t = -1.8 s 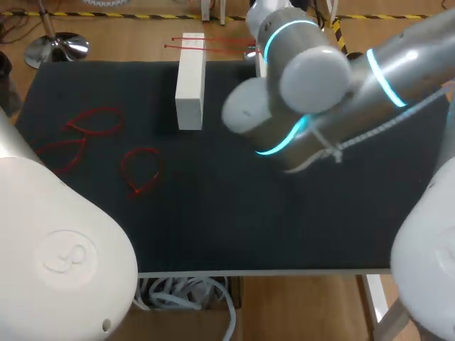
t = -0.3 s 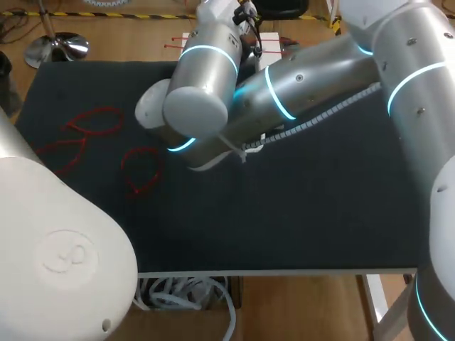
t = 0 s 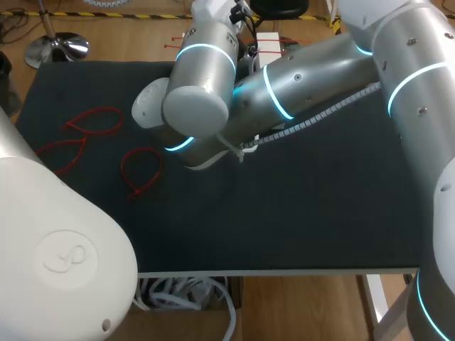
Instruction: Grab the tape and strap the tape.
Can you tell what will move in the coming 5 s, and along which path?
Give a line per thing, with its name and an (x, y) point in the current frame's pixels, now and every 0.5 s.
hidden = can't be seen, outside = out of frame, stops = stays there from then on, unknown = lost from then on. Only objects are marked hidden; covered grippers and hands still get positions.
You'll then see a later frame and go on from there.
red zip tie: hidden (187, 10) (187, 10) hidden hidden hidden hidden (192, 18) hidden hidden (192, 20)
robot's right gripper: outside outside outside (242, 0) outside outside outside outside outside outside outside

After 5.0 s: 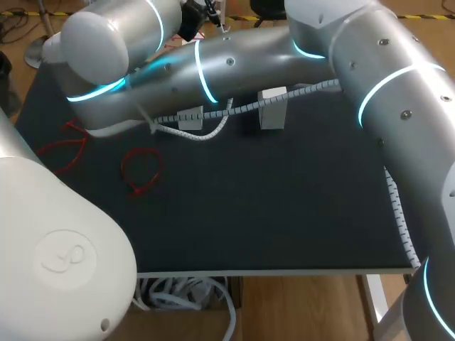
red zip tie: (192, 20) (192, 20) (191, 20) (190, 20) (195, 18) (206, 13) (216, 9) (221, 5) stops

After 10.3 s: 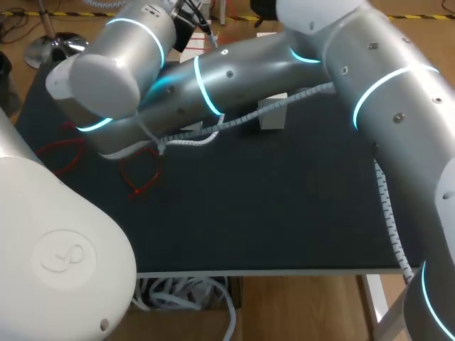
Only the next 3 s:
red zip tie: (229, 4) (229, 4) hidden hidden (191, 9) (192, 10) (189, 16)

